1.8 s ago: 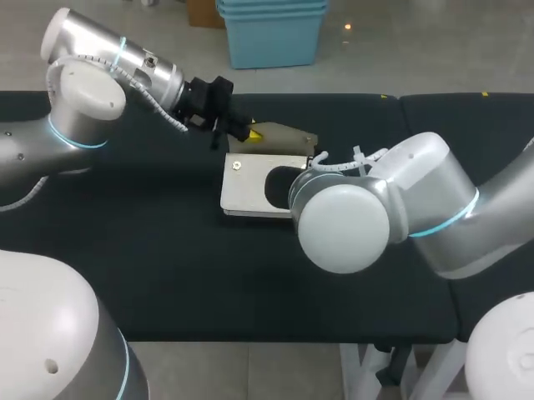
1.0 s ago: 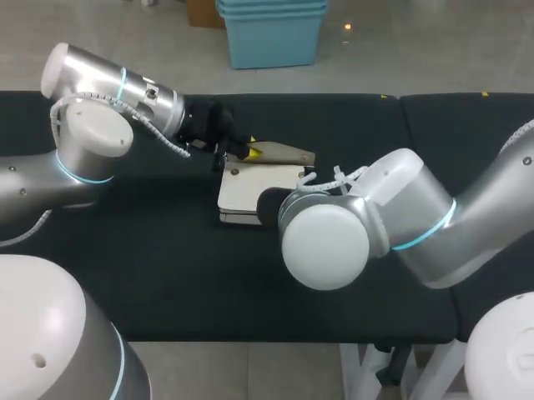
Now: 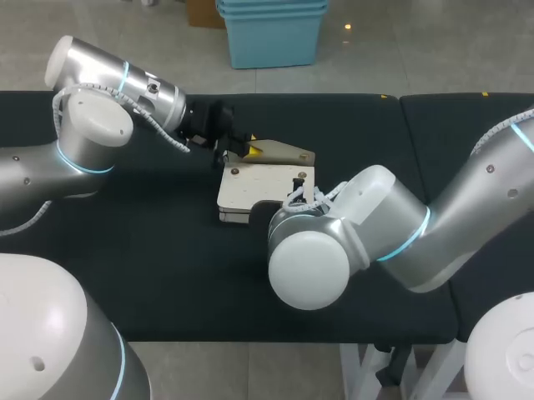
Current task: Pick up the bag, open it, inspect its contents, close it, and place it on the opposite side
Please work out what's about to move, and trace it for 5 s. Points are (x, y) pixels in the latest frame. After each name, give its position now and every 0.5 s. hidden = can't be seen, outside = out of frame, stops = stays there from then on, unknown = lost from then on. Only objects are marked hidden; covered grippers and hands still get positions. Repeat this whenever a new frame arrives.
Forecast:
robot's left gripper: (256, 148) (257, 149) (256, 160) (253, 163) (250, 156) (249, 179) (245, 179) (247, 177) (247, 182) stops

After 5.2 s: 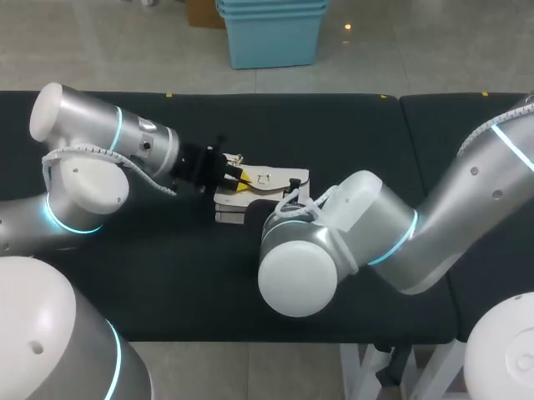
robot's left gripper: (244, 181) (244, 185) (244, 186) (243, 183) (239, 168) (229, 157) (221, 155) (217, 153) (222, 139) (207, 146) (206, 148)
robot's right gripper: (289, 206) (289, 206) (289, 207) (289, 206) (290, 199) (294, 191) (307, 161) (315, 150) (322, 138) (331, 142) (333, 140)

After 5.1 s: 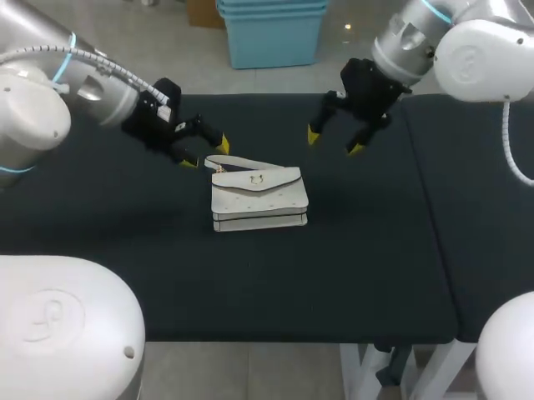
robot's left gripper: (207, 151) (202, 168) (203, 179) (206, 184) (213, 188) (215, 189) (217, 192) (219, 191) (217, 189) (212, 193) (218, 194)
robot's right gripper: (333, 143) (327, 160) (312, 164) (308, 171) (302, 179) (298, 183) (297, 185) (300, 186) (303, 185) (320, 174) (332, 171)

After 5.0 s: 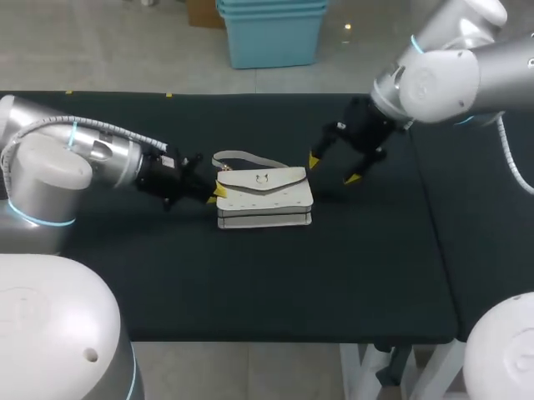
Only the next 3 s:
white handbag: (264, 196) (263, 196) (249, 191) (202, 165) (173, 154) (140, 135) (120, 123)
robot's left gripper: (218, 194) (218, 193) (207, 187) (163, 157) (132, 144) (96, 126) (76, 115)
robot's right gripper: (332, 171) (336, 170) (355, 153) (388, 132) (412, 119) stops

